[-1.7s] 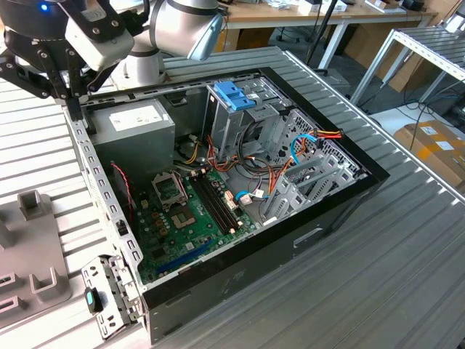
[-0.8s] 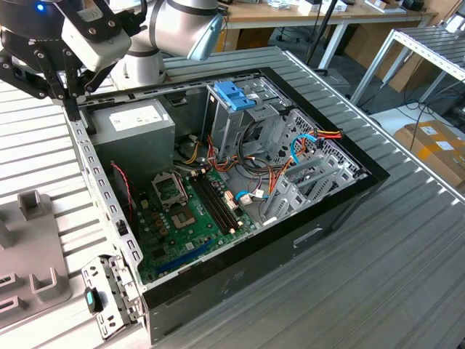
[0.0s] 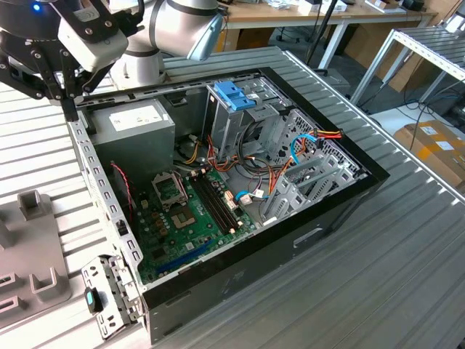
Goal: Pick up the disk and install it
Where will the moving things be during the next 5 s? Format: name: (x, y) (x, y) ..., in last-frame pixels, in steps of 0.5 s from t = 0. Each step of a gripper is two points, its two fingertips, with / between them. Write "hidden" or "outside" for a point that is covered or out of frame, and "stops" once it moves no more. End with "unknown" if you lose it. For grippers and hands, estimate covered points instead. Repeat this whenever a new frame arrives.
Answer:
gripper: (74, 121)/(74, 121) (73, 121)/(72, 121) (72, 122)/(72, 122) (71, 122)/(71, 122) (70, 122)/(69, 122) (68, 122)/(68, 122) (67, 123)/(66, 123) (65, 123)/(65, 123) stops

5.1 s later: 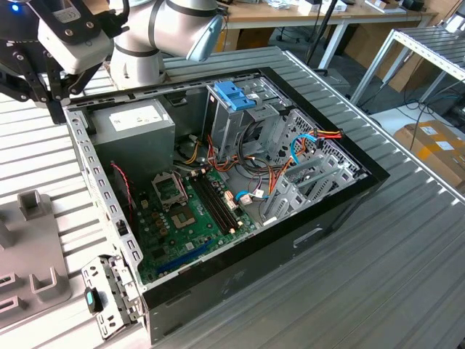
gripper: (62, 124)/(61, 124) (61, 124)/(60, 124) (59, 124)/(59, 124) (58, 125)/(57, 125) (55, 125)/(54, 125) (54, 125)/(53, 126) (53, 126)/(52, 126) (52, 126)/(51, 126) (50, 126)/(49, 126) stops

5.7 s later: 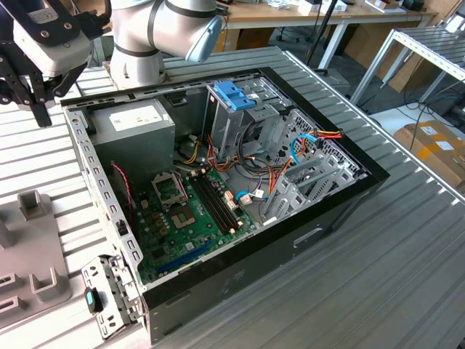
gripper: (47, 127)/(47, 127) (46, 127)/(45, 127) (44, 127)/(43, 128) (42, 128)/(41, 128) (41, 128)/(40, 128) (40, 128)/(39, 128) (39, 129)/(38, 129) (37, 129)/(37, 129) (36, 129)/(35, 129) (32, 130)/(32, 130) (32, 130)/(31, 130)

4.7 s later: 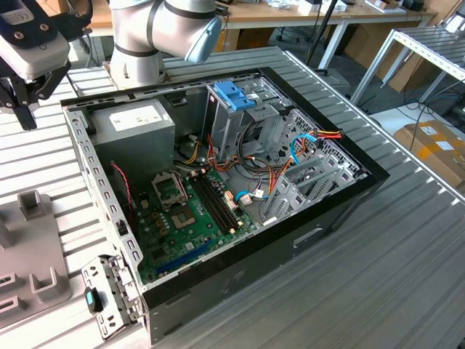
gripper: (32, 130)/(32, 130) (31, 130)/(31, 130) (29, 131)/(28, 131) (28, 131)/(27, 131) (26, 131)/(26, 131) (25, 131)/(25, 132) (24, 132)/(24, 132) (23, 132)/(23, 132) (22, 132)/(22, 132) stops

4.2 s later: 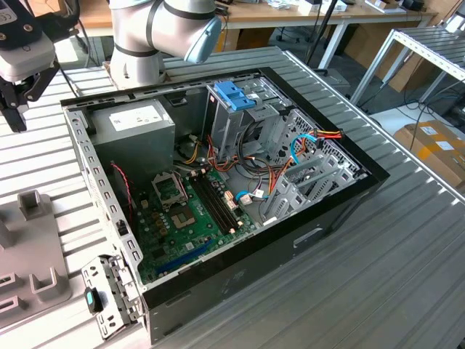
gripper: (22, 132)/(21, 132) (21, 133)/(20, 133) (19, 133)/(18, 133) (18, 133)/(17, 133) (16, 133)/(15, 134) (15, 134)/(14, 134) (13, 134)/(13, 134) (12, 134)/(11, 134) (10, 135)/(9, 135) (7, 135)/(6, 136) (5, 136)/(4, 136)

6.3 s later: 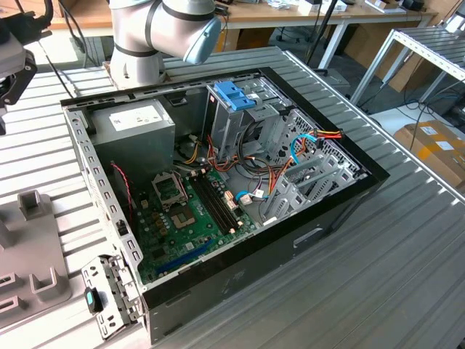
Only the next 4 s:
gripper: (2, 137)/(1, 137) outside outside outside outside outside outside outside outside

